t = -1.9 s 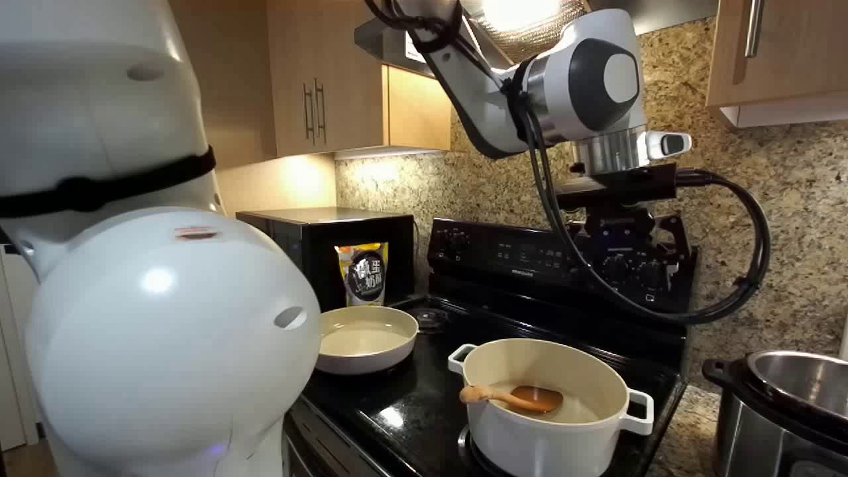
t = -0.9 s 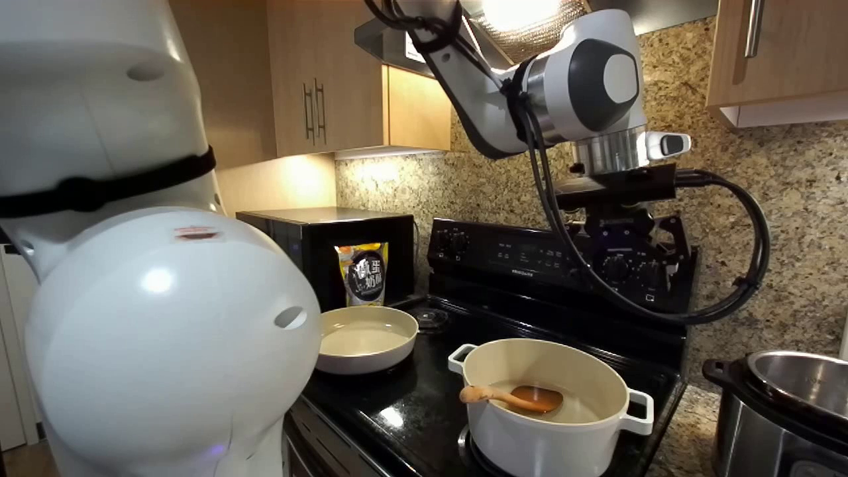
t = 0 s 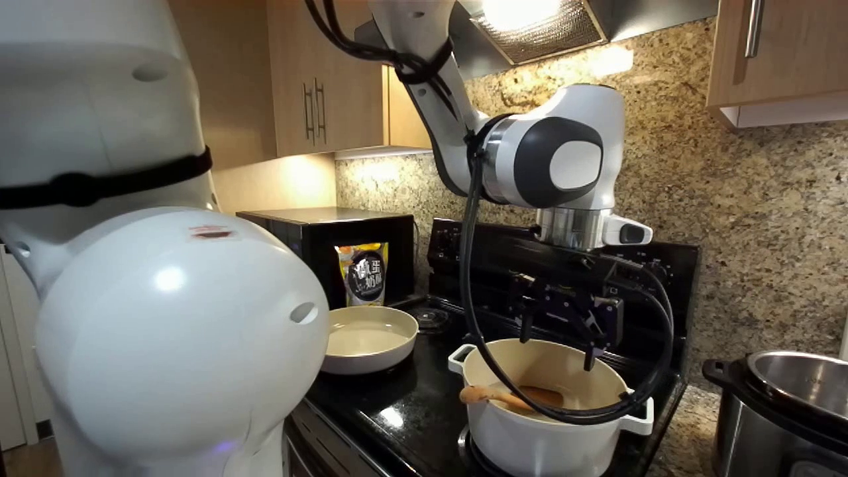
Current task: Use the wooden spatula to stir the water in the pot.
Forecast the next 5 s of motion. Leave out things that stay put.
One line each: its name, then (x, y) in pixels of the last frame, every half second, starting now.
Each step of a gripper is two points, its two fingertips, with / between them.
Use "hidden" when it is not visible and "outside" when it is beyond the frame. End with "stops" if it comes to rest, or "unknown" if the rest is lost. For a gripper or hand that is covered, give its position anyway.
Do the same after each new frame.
gripper: (587, 368)/(528, 343) (559, 365)/(507, 339) (543, 405)/(489, 376) (534, 421)/(477, 389) (528, 411)/(471, 380) (518, 398)/(461, 370) (504, 404)/(447, 374) (502, 406)/(444, 376) (496, 414)/(444, 385) (478, 414)/(454, 400) (479, 412)/(460, 402)

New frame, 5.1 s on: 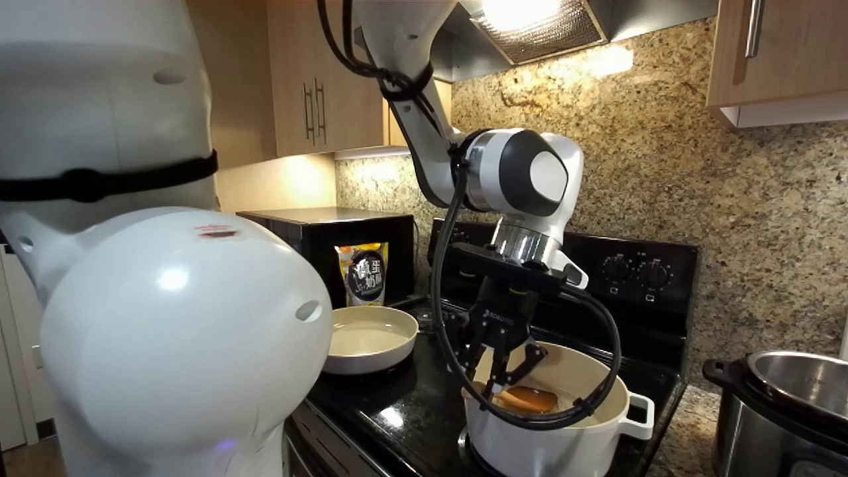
wooden spatula: (514, 397) (515, 401) (515, 401) (515, 401) (515, 401) (515, 401) (515, 401) (519, 404) (521, 404) (530, 397) (535, 394)
gripper: (483, 409)/(465, 399) (521, 393)/(500, 384) (536, 377)/(509, 368) (532, 388)/(475, 368) (534, 394)/(470, 372) (528, 407)/(473, 387) (517, 417)/(479, 403) (510, 415)/(493, 408) (511, 413)/(495, 407) (519, 397)/(504, 392) (528, 387)/(512, 383)

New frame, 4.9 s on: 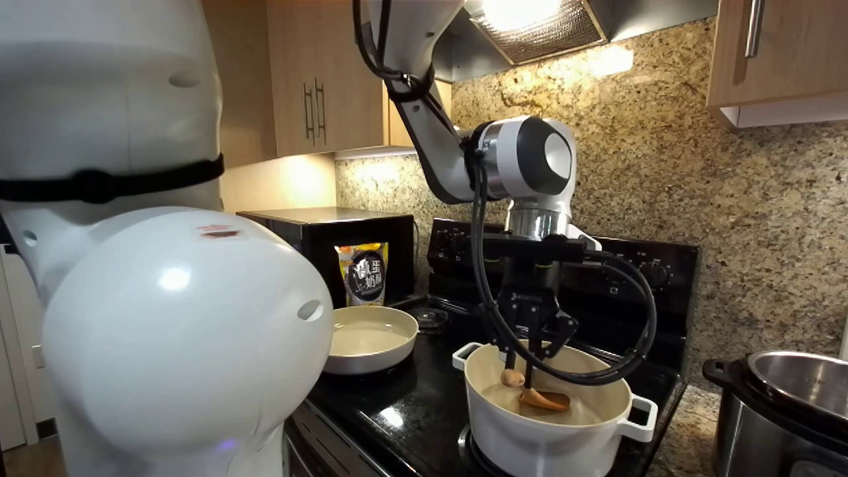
gripper: (528, 388)/(512, 383) (529, 387)/(512, 383) (529, 387)/(512, 383) (537, 379)/(520, 374) (529, 380)/(512, 375) (521, 367)/(504, 363) (550, 372)/(532, 368) (547, 379)/(529, 374) (535, 370)/(518, 366) (550, 365)/(532, 360) (559, 378)/(541, 372)

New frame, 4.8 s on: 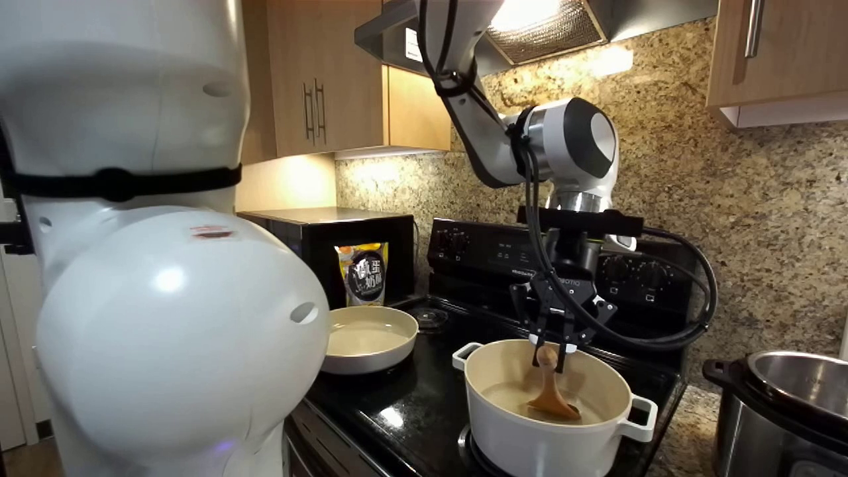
wooden spatula: (551, 388) (541, 387) (530, 384) (540, 374) (560, 384) (558, 385) (547, 380) (536, 375) (549, 382) (561, 390) (552, 387)
gripper: (559, 373)/(541, 368) (555, 378)/(537, 373) (539, 367)/(521, 363) (547, 354)/(530, 351) (572, 364)/(554, 359) (570, 373)/(551, 367) (556, 360)/(537, 356) (551, 353)/(533, 349) (572, 362)/(554, 358) (579, 373)/(560, 368) (569, 369)/(550, 366)

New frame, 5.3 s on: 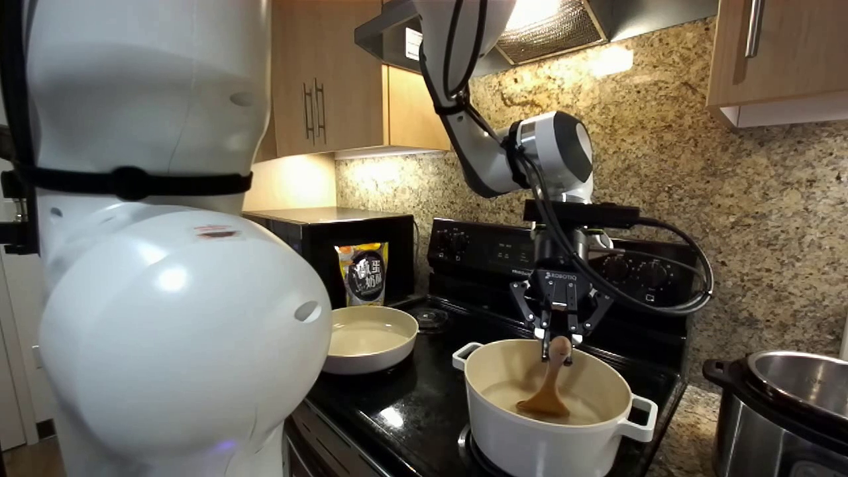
wooden spatula: (547, 383) (563, 383) (567, 389) (563, 385) (554, 379) (555, 368) (567, 372) (566, 378) (551, 373) (558, 376) (567, 381)
gripper: (568, 365)/(550, 362) (586, 368)/(567, 365) (588, 373)/(569, 369) (581, 371)/(560, 367) (571, 357)/(552, 354) (570, 339)/(551, 337) (584, 343)/(565, 341) (586, 358)/(566, 355) (566, 348)/(548, 346) (581, 354)/(563, 352) (592, 363)/(573, 360)

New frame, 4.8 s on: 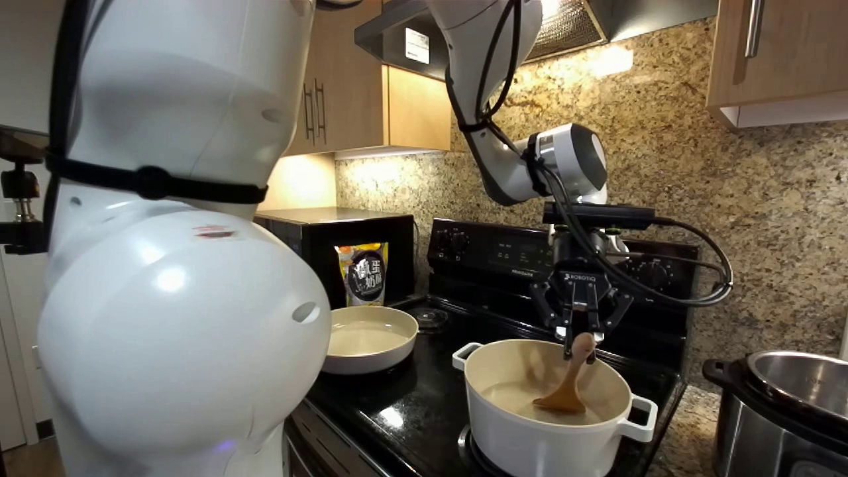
gripper: (591, 361)/(572, 359) (590, 365)/(571, 362) (588, 361)/(567, 358) (575, 354)/(556, 352) (582, 356)/(564, 353) (596, 365)/(577, 362) (600, 376)/(580, 373) (576, 367)/(558, 365) (581, 354)/(563, 353) (592, 355)/(574, 353) (606, 368)/(586, 365)

